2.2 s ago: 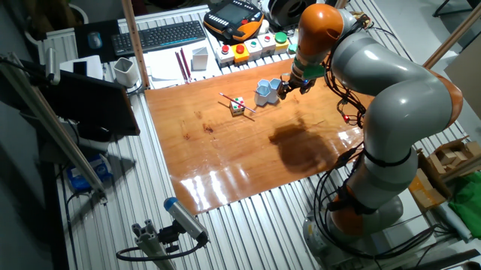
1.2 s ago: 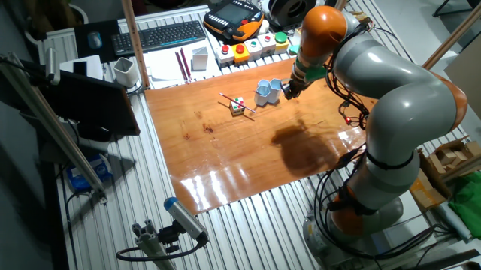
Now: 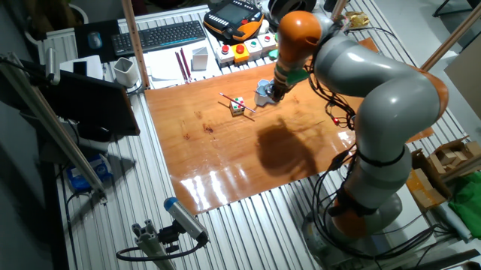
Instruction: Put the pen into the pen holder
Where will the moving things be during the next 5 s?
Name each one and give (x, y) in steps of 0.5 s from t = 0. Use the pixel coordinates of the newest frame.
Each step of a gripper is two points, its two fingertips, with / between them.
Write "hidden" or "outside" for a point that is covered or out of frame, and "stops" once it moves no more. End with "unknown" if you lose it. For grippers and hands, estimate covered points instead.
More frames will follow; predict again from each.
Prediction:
gripper: (276, 99)/(276, 99) (272, 102)/(272, 102) (270, 102)/(270, 102) (269, 103)/(269, 103) stops

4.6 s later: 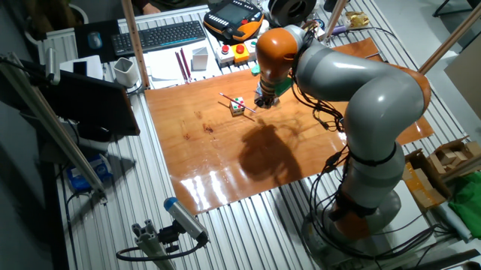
gripper: (267, 105)/(267, 105) (267, 105)/(267, 105) (264, 104)/(264, 104) (252, 103)/(252, 103) (242, 105)/(242, 105) (235, 105)/(235, 105) (233, 105)/(233, 105) stops

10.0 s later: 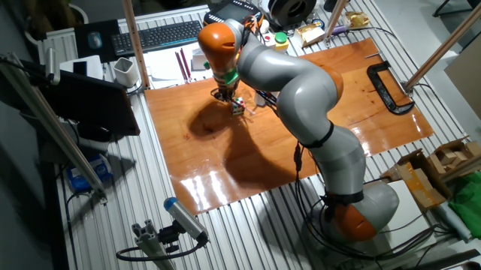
red pencil: (238, 103) (238, 105) (240, 103) (244, 104) (248, 105) (248, 106) (247, 107) (247, 108) (245, 109) stops
gripper: (226, 99)/(229, 97) (227, 97)/(227, 96) (230, 94)/(230, 94) (234, 94)/(234, 93) (237, 95)/(237, 94) stops

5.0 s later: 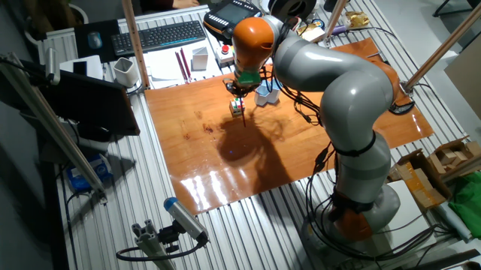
gripper: (238, 95)/(240, 95) (238, 95)/(240, 95) (241, 95)/(242, 95) (246, 95)/(247, 95) (249, 95)/(250, 95) (251, 95)/(252, 95) stops

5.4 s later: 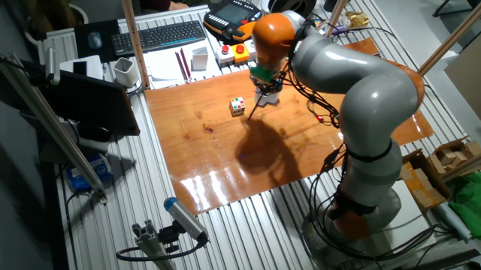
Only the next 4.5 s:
red pencil: (256, 105) (260, 105) (261, 105) (263, 105) (264, 104) (266, 99) (270, 91) (278, 81) (284, 79) (284, 79)
gripper: (264, 92)/(265, 92) (267, 91)/(268, 92) (269, 91)/(270, 92) (269, 92)/(270, 92) (269, 91)/(270, 92) (270, 89)/(271, 90) (278, 77)/(279, 77) (290, 68)/(291, 69) (295, 67)/(296, 68) (299, 67)/(300, 68)

